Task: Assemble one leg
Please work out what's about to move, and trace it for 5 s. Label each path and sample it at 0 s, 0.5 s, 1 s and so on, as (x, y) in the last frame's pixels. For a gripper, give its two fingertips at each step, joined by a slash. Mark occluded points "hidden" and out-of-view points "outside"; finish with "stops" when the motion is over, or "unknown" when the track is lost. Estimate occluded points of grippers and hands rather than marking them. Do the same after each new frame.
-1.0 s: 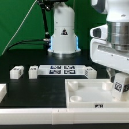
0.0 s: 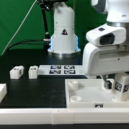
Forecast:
gripper: (111, 88)/outside (116, 88)/(126, 86) (116, 87)/(126, 86) (115, 86)/(126, 89) (115, 86)/(125, 89) (110, 85)/outside (111, 89)/outside (117, 89)/(127, 87) (115, 89)/(127, 88) (114, 87)/(125, 90) (112, 87)/(126, 91)

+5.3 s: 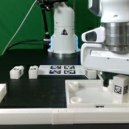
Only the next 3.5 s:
white table leg with markers: (121, 89) (119, 89) (118, 89) (118, 89) (117, 89) (108, 89) (109, 90) (109, 90)
white square tabletop: (98, 96) (96, 96) (95, 95) (96, 95) (94, 94) (86, 92) (88, 94) (88, 94)
gripper: (108, 87)/outside (106, 90)/outside (107, 92)/(128, 86) (113, 90)/(123, 88) (111, 88)/(123, 90) (102, 87)/(113, 91) (100, 86)/(124, 92) (100, 86)/(124, 92)

